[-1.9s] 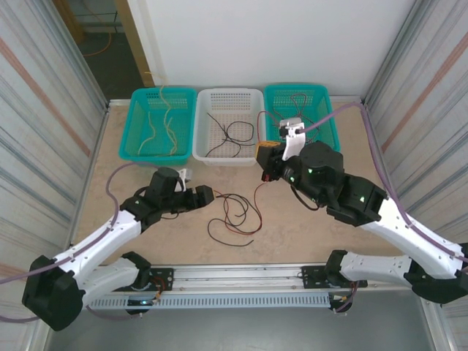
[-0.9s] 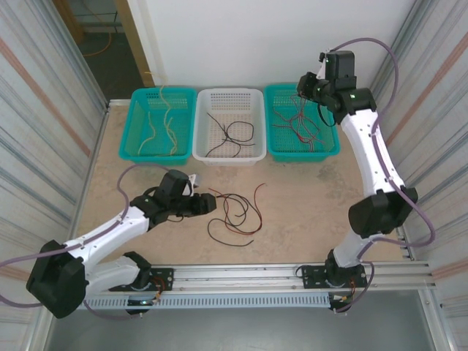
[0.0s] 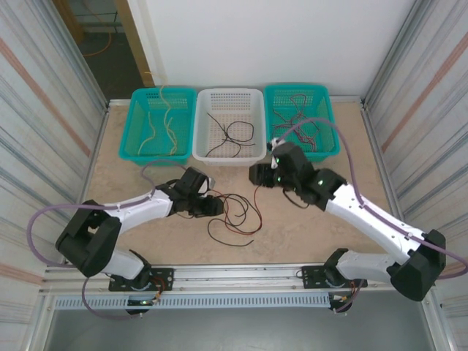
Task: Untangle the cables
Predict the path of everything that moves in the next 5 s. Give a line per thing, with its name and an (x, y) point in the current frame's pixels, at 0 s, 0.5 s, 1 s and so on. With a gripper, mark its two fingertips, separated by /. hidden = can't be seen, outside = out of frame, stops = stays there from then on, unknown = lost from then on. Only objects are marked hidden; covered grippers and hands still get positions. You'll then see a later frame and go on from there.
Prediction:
black cable: (234, 208) (233, 206) (231, 202) (223, 190) (216, 177) (213, 169) (213, 165) (213, 160) (215, 156) (219, 154) (228, 155)
robot's left gripper: (214, 212)/(223, 211) (223, 208)/(226, 208) (221, 199)/(222, 199) (214, 181)/(214, 181) (196, 167)/(196, 167) (191, 163)/(191, 163) (193, 159)/(193, 159) (189, 154)/(189, 154) (199, 156)/(199, 156) (203, 157)/(204, 157) (201, 159)/(206, 159)
robot's right gripper: (252, 171)/(265, 170) (244, 196)/(255, 196) (230, 201)/(244, 201) (228, 199)/(239, 200) (246, 199)/(253, 201) (252, 191)/(266, 192) (231, 190)/(248, 182) (242, 177)/(262, 165) (215, 189)/(231, 178) (208, 179)/(214, 175) (212, 177)/(212, 177)

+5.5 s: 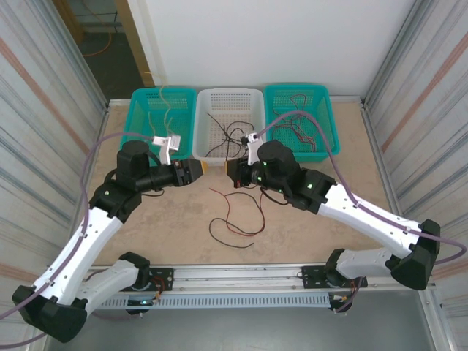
black cable: (236, 156) (240, 153) (239, 142) (238, 131) (237, 120) (228, 133) (224, 144) stops
robot's left gripper: (200, 167)/(207, 167) (204, 176)/(209, 175) (211, 176)/(215, 176) (209, 179)/(214, 179) (207, 185)/(212, 184) (204, 194)/(214, 192) (211, 210)/(220, 209) (213, 223)/(221, 225) (207, 218)/(217, 221) (206, 221)/(212, 223) (207, 222)/(208, 222)
robot's right gripper: (226, 164)/(226, 164) (229, 156)/(230, 156) (224, 143)/(224, 143) (231, 114)/(231, 114) (232, 105)/(233, 105) (217, 112)/(227, 114) (220, 145)/(234, 144) (243, 172)/(257, 172) (249, 170)/(264, 170) (260, 178)/(274, 180) (262, 180)/(277, 182)

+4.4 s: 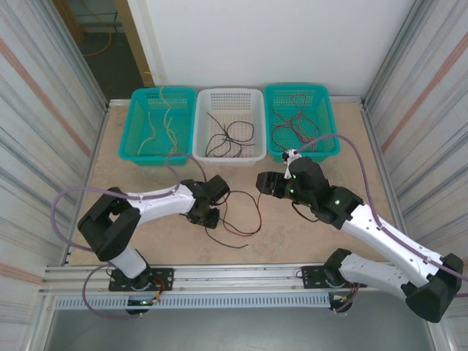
black cable: (233, 220) (233, 219) (232, 212) (231, 205) (233, 200) (234, 196) (226, 193) (223, 186) (224, 163) (224, 162) (220, 166)
robot's left gripper: (204, 221)/(212, 224) (208, 222)/(209, 222) (216, 201)/(217, 201) (215, 192)/(215, 192) (214, 182)/(214, 183) (217, 178)/(218, 178) (211, 173)/(211, 173) (201, 168)/(207, 171) (203, 171)/(215, 175) (197, 156)/(207, 159) (210, 152)/(217, 147)
robot's right gripper: (258, 178)/(273, 179) (264, 178)/(278, 181) (258, 188)/(273, 190) (247, 191)/(263, 192) (245, 189)/(262, 188) (242, 188)/(262, 181) (225, 184)/(237, 177) (227, 179)/(228, 178) (226, 173)/(227, 172) (224, 172)/(225, 172) (215, 173)/(216, 172)

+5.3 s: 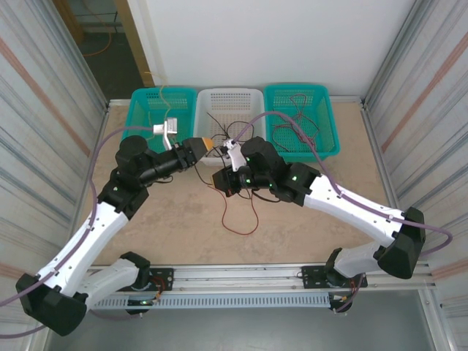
black cable: (217, 168) (215, 167) (212, 167) (208, 159) (205, 146) (207, 138) (217, 141) (224, 143) stops
red cable: (237, 211) (237, 211) (237, 211) (237, 211) (237, 211) (237, 211) (237, 211) (237, 211) (237, 211) (236, 211) (227, 197)
robot's left gripper: (208, 148)/(213, 144) (204, 144)/(206, 141) (205, 145)/(207, 141) (205, 147)/(206, 147) (200, 135)/(200, 135) (200, 88)/(200, 87) (211, 112)/(218, 106) (211, 105)/(231, 104) (167, 176)/(185, 172) (173, 181)/(188, 176) (190, 183)/(204, 180)
robot's right gripper: (211, 179)/(212, 178) (211, 181)/(212, 180) (207, 185)/(208, 184) (206, 187)/(211, 184) (223, 186)/(225, 185) (236, 193)/(250, 190) (248, 190)/(262, 189) (237, 191)/(252, 189) (221, 201)/(235, 198) (223, 200)/(223, 200) (215, 178)/(215, 178)

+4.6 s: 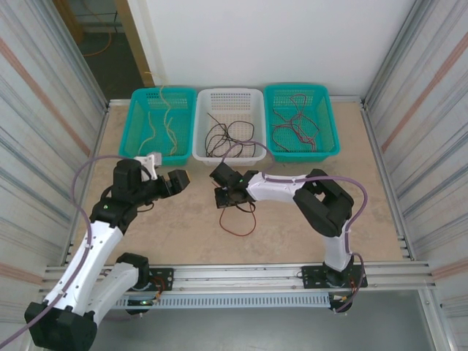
red cable: (235, 211) (225, 194) (216, 178) (208, 163) (202, 151) (197, 149) (191, 151) (250, 135) (301, 122) (314, 129) (318, 134)
robot's left gripper: (175, 181)/(190, 177) (197, 185)/(212, 184) (214, 185)/(224, 187) (228, 180)/(229, 180) (215, 160)/(216, 160) (211, 155)/(211, 155) (204, 154)/(207, 154) (186, 161)/(202, 158) (176, 171)/(195, 168) (171, 175)/(192, 172) (156, 168)/(181, 166)
robot's right gripper: (223, 199)/(223, 199) (214, 174)/(214, 174) (218, 166)/(219, 166) (221, 161)/(231, 160) (214, 180)/(229, 174) (216, 184)/(221, 182) (215, 180)/(215, 180) (230, 164)/(230, 164) (303, 119)/(303, 119) (301, 121)/(311, 126) (315, 137)/(339, 145)

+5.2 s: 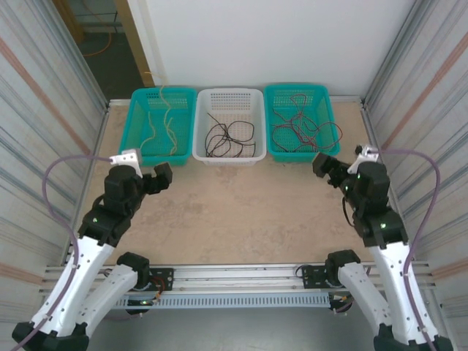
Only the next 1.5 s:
robot's left gripper: (138, 170)/(166, 165) (120, 180)/(148, 175) (129, 173)/(155, 169) (137, 166)/(162, 164)
robot's right gripper: (321, 154)/(347, 164) (341, 178)/(366, 192) (335, 171)/(360, 181) (319, 158)/(343, 163)

